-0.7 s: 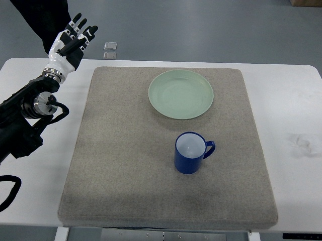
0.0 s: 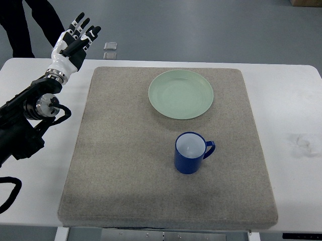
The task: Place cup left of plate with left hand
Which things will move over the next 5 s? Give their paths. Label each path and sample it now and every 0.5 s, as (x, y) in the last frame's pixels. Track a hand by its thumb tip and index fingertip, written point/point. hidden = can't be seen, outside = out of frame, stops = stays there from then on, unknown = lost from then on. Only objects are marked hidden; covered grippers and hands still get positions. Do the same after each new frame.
black and white left robot hand: (100, 28)/(83, 14) (115, 37)/(101, 18) (130, 58)/(124, 32) (139, 89)/(145, 57) (141, 111)/(153, 76) (148, 134)/(167, 96) (155, 146)/(175, 110) (166, 156)/(188, 120) (174, 161)/(197, 125) (179, 167)/(202, 130) (182, 167)/(204, 135)

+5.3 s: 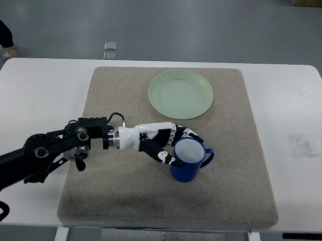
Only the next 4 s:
blue mug with white interior: (189, 160) (190, 157) (173, 119) (153, 92) (127, 80) (112, 77) (112, 78) stops
black and white left robot hand: (183, 165)/(203, 141) (184, 161)/(203, 137) (170, 122)/(182, 97) (152, 94)/(156, 69) (128, 79)/(126, 58) (115, 77)/(109, 55) (117, 77)/(107, 53) (114, 70)/(99, 42) (98, 48)/(79, 20)

